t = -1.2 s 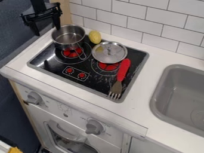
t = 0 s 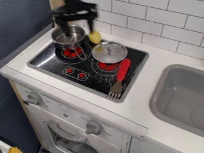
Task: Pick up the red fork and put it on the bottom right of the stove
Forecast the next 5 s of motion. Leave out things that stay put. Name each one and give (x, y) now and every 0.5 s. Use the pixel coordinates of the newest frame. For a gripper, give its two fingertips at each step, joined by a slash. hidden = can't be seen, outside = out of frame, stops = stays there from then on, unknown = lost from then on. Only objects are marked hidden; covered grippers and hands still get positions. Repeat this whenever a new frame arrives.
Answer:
red-handled fork: (120, 79) (120, 79) (120, 79) (120, 77) (118, 69) (116, 60) (105, 52) (80, 45) (54, 39) (57, 52) (55, 57)
black robot gripper: (69, 36)/(91, 32) (85, 49)/(106, 47) (102, 62)/(120, 62) (115, 71)/(131, 73) (112, 63)/(128, 65) (110, 56)/(124, 57) (97, 49)/(111, 49) (70, 44)/(81, 41) (42, 38)/(51, 33) (46, 53)/(54, 47) (45, 60)/(53, 52)

